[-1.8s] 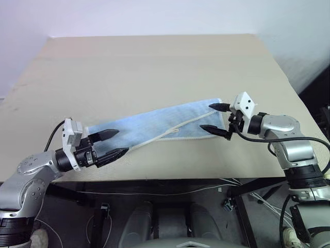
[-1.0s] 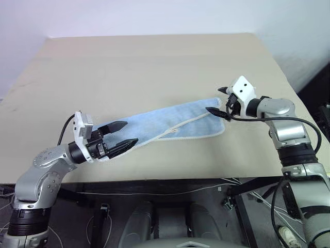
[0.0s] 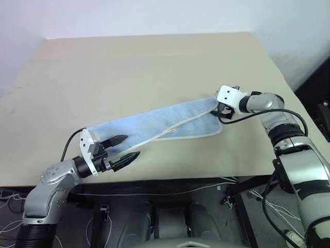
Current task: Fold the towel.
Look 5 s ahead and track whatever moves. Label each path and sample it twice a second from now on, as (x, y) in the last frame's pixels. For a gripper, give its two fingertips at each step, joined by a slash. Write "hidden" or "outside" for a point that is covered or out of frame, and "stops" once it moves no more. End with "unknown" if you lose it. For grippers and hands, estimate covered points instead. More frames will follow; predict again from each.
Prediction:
light blue towel: (156, 127) (156, 127) (155, 118) (154, 110) (153, 102) (153, 103) (153, 103) (153, 104) (153, 105) (154, 105) (157, 103)
left gripper: (128, 136)/(140, 152) (127, 138)/(139, 155) (120, 141)/(133, 158) (113, 144)/(126, 161) (105, 144)/(119, 162) (109, 147)/(118, 161) (112, 149)/(118, 161) (114, 149)/(117, 163) (113, 148)/(116, 163) (112, 149)/(114, 157) (102, 125)/(103, 127)
right gripper: (216, 94)/(210, 112) (216, 99)/(215, 101) (210, 72)/(209, 75) (204, 45)/(203, 48) (199, 21)/(197, 24) (200, 20)/(199, 24) (201, 20)/(200, 24) (202, 21)/(201, 25) (203, 24)/(202, 28) (204, 27)/(203, 30) (205, 29)/(204, 32)

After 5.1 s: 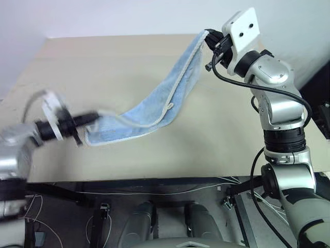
light blue towel: (157, 103) (147, 76) (150, 71) (155, 108) (157, 124) (159, 130) (160, 135) (160, 134) (159, 130) stops
left gripper: (98, 114)/(99, 116) (63, 50)/(64, 52) (62, 48)/(63, 50) (68, 102)/(69, 104) (72, 123)/(74, 125) (75, 127)/(77, 129) (78, 130)/(80, 132) (83, 121)/(85, 122) (89, 114)/(91, 116) (83, 108)/(94, 117) (79, 100)/(94, 111)
right gripper: (206, 29)/(205, 33) (228, 43)/(226, 45) (239, 47)/(238, 49) (241, 116)/(240, 118) (245, 135)/(243, 138) (246, 136)/(244, 139) (247, 136)/(245, 139) (239, 126)/(237, 129) (234, 119)/(232, 122) (224, 119)/(220, 127) (239, 108)/(228, 119)

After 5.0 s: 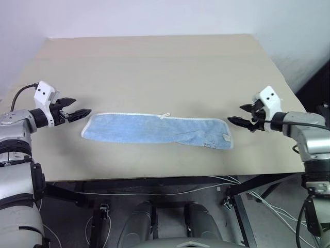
light blue towel: (158, 131) (158, 131) (158, 131) (158, 131) (158, 131) (158, 131) (157, 131) (172, 134) (174, 132) (162, 130) (156, 131)
left gripper: (76, 100)/(92, 110) (111, 105)/(121, 118) (137, 110)/(144, 126) (152, 117)/(157, 135) (156, 123)/(162, 142) (158, 126)/(164, 145) (157, 129)/(162, 148) (153, 131)/(158, 150) (153, 129)/(158, 148) (152, 125)/(157, 144) (149, 124)/(155, 143)
right gripper: (239, 107)/(227, 118) (237, 127)/(237, 132) (234, 145)/(237, 150) (221, 138)/(225, 147) (218, 141)/(223, 151) (223, 137)/(227, 150) (224, 138)/(227, 145) (244, 144)/(246, 149) (237, 124)/(240, 128) (191, 120)/(193, 122) (166, 132)/(169, 134)

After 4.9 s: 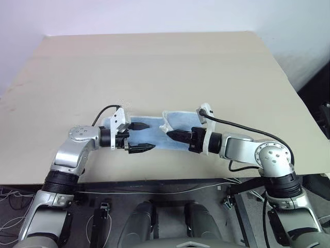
left gripper: (150, 126)/(156, 146) (146, 116)/(152, 134) (150, 118)/(155, 132) (159, 128)/(162, 137) (168, 138)/(169, 141) (131, 132)/(139, 134) (86, 128)/(104, 129) (108, 131)/(110, 135) (111, 125)/(106, 136) (105, 122)/(103, 129) (123, 107)/(121, 111)
right gripper: (166, 133)/(169, 135) (168, 128)/(171, 131) (171, 125)/(174, 128) (176, 124)/(177, 126) (181, 122)/(180, 124) (173, 120)/(169, 130) (164, 118)/(156, 138) (163, 117)/(155, 138) (166, 117)/(158, 137) (169, 118)/(160, 138) (179, 106)/(169, 124)

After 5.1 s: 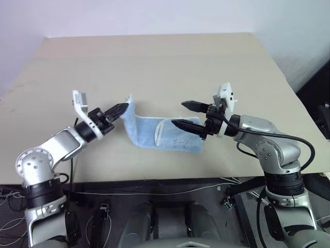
light blue towel: (161, 130) (172, 130) (176, 131) (178, 133) (179, 133) (177, 133) stops
left gripper: (128, 103)/(126, 106) (172, 106)/(170, 109) (193, 116)/(189, 119) (203, 121)/(198, 123) (170, 97)/(177, 103) (158, 88)/(168, 99) (157, 97)/(160, 101) (168, 105)/(175, 122) (171, 123)/(175, 130) (175, 123)/(177, 126) (173, 120)/(175, 123)
right gripper: (181, 103)/(171, 121) (206, 98)/(191, 111) (228, 102)/(210, 114) (237, 106)/(217, 117) (212, 98)/(197, 107) (193, 103)/(190, 106) (190, 105)/(187, 108) (188, 108)/(173, 117) (179, 123)/(174, 128) (178, 123)/(176, 125) (176, 118)/(174, 121)

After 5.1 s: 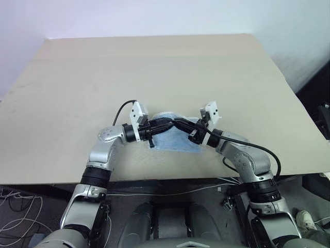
left gripper: (172, 120)/(174, 123) (159, 114)/(169, 130) (161, 112)/(171, 130) (150, 137)/(155, 156) (144, 114)/(150, 129) (166, 119)/(167, 120) (163, 133)/(164, 135) (159, 137)/(160, 141) (153, 127)/(157, 137) (146, 123)/(154, 137) (141, 120)/(152, 137)
right gripper: (175, 118)/(172, 121) (187, 117)/(185, 119) (177, 117)/(170, 123) (190, 102)/(180, 106) (192, 104)/(183, 108) (188, 106)/(186, 108) (187, 117)/(185, 119) (188, 121)/(182, 125) (188, 120)/(184, 125) (186, 126)/(186, 128) (184, 130)/(186, 131)

